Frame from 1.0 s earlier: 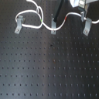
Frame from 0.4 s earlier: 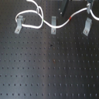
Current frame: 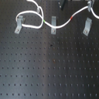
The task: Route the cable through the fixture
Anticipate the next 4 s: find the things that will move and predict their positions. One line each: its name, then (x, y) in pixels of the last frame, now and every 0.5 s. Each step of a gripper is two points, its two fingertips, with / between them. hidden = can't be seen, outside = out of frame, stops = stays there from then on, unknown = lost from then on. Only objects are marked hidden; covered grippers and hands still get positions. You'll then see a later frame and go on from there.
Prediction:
robot gripper: (89, 11)/(90, 11) (89, 10)/(90, 9) (88, 10)/(89, 9) (85, 11)/(86, 11) (82, 14)/(84, 14) (81, 17)/(82, 18) (81, 18)/(83, 19) (81, 20)/(83, 20) (82, 21)/(83, 20)

